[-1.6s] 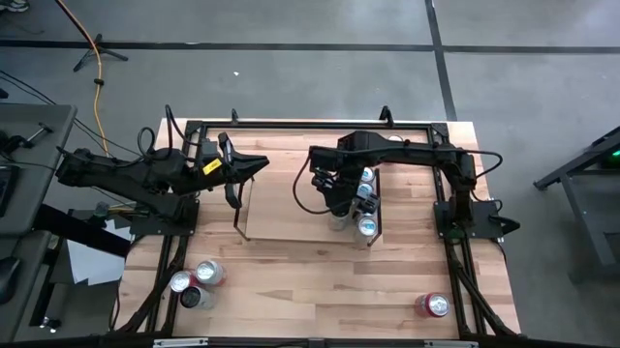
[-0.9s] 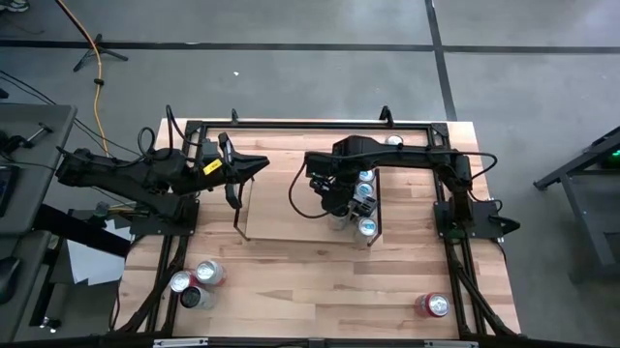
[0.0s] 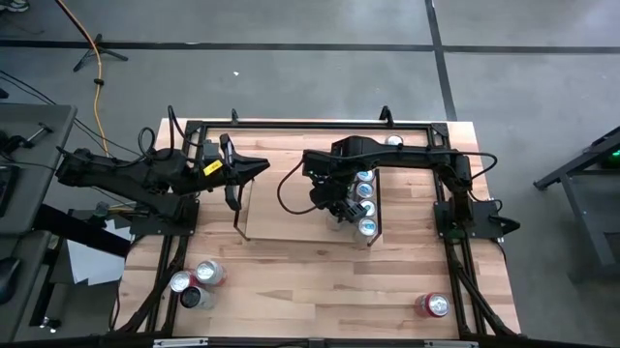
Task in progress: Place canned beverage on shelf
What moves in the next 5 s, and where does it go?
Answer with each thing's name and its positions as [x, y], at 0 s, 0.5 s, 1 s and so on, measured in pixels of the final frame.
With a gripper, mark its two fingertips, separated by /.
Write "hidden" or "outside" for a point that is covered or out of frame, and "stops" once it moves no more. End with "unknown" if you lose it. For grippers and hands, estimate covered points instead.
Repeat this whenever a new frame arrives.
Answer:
silver can with black top: [336, 215] [336, 212] [336, 211] [336, 210] [336, 210] hidden [340, 203] stops
robot's right gripper: [338, 222]/[323, 203] [338, 219]/[322, 200] [345, 219]/[328, 201] [343, 218]/[327, 199] [345, 218]/[329, 201] [339, 214]/[333, 200] [334, 210]/[344, 197] [334, 200]/[348, 192] stops

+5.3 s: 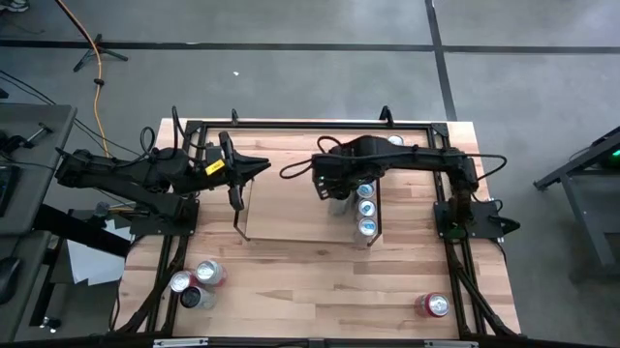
robot's left gripper: [270, 161]/[270, 161] [300, 174]/[300, 174] [320, 195]/[320, 195] [328, 196]/[328, 196] [331, 196]/[331, 196] [312, 176]/[312, 176] [279, 164]/[279, 164] [253, 189]/[253, 189] [243, 187]/[243, 187] [255, 181]/[251, 190] [258, 168]/[248, 195]
robot's right gripper: [333, 189]/[353, 182] [351, 157]/[370, 149] [363, 142]/[383, 135] [361, 144]/[381, 136] [361, 144]/[381, 136] [362, 145]/[380, 133] [360, 150]/[374, 132] [357, 159]/[371, 141] [359, 159]/[373, 142] [362, 162]/[373, 143] [361, 168]/[372, 149]

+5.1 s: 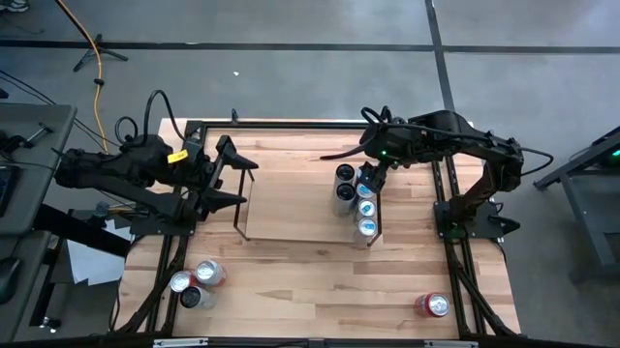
silver can with black top: [197, 298] [197, 298] [197, 298] [197, 298] [197, 298] [197, 298] [197, 298] [204, 288] [242, 264] [269, 229] [279, 203]
robot's left gripper: [259, 167]/[247, 196] [261, 154]/[254, 186] [216, 228]/[227, 252] [176, 280]/[197, 300] [180, 290]/[198, 313] [184, 285]/[201, 307] [184, 291]/[200, 311] [188, 297]/[195, 308] [215, 269]/[220, 278] [257, 207]/[260, 217] [261, 194]/[265, 205]
robot's right gripper: [361, 168]/[372, 149] [360, 167]/[373, 150] [361, 161]/[374, 144] [360, 161]/[373, 144] [360, 161]/[373, 144] [360, 161]/[373, 144] [360, 161]/[373, 144] [360, 160]/[373, 143] [360, 163]/[373, 145] [362, 188]/[370, 166] [362, 193]/[372, 172]

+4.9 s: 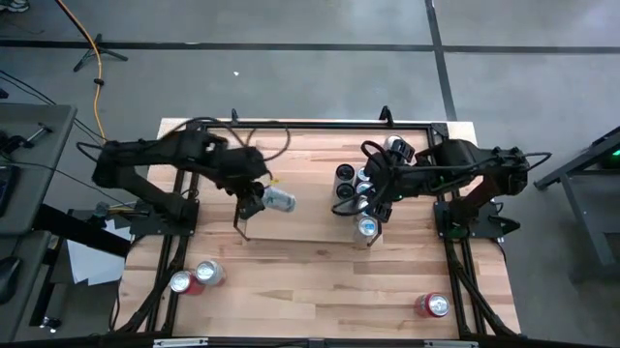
silver can with black top: [276, 199] [290, 213] [289, 211] stops
robot's left gripper: [255, 190]/[260, 201] [275, 201]/[277, 212] [277, 199]/[278, 213] [270, 199]/[273, 212] [275, 199]/[278, 212] [276, 194]/[280, 216] [273, 184]/[278, 208] [281, 178]/[267, 200] [291, 189]/[273, 208] [296, 195]/[277, 212] [292, 198]/[276, 211]

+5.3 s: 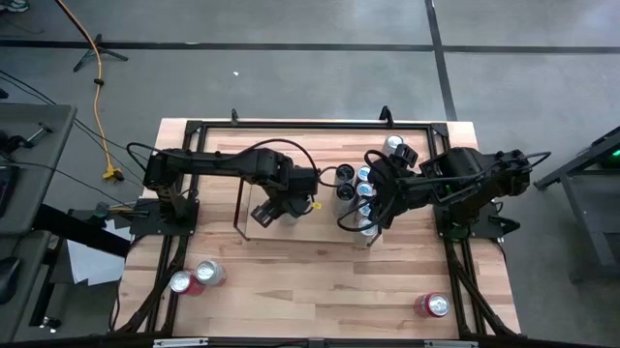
robot's left gripper: [292, 199]/[282, 211] [291, 195]/[294, 208] [290, 199]/[296, 212] [291, 198]/[295, 213] [290, 195]/[296, 215] [299, 192]/[295, 215] [313, 180]/[310, 204] [312, 194]/[294, 211] [311, 196]/[294, 215] [297, 205]/[281, 223] [302, 193]/[286, 211]

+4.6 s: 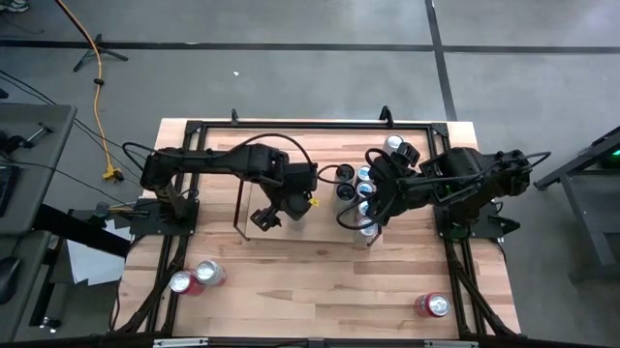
robot's left gripper: [299, 205]/[282, 223] [302, 185]/[286, 202] [306, 197]/[285, 209] [312, 202]/[290, 213] [312, 202]/[292, 212] [312, 200]/[292, 211] [310, 198]/[290, 210] [310, 200]/[291, 210] [308, 204]/[297, 211] [291, 200]/[284, 212] [289, 198]/[290, 212]

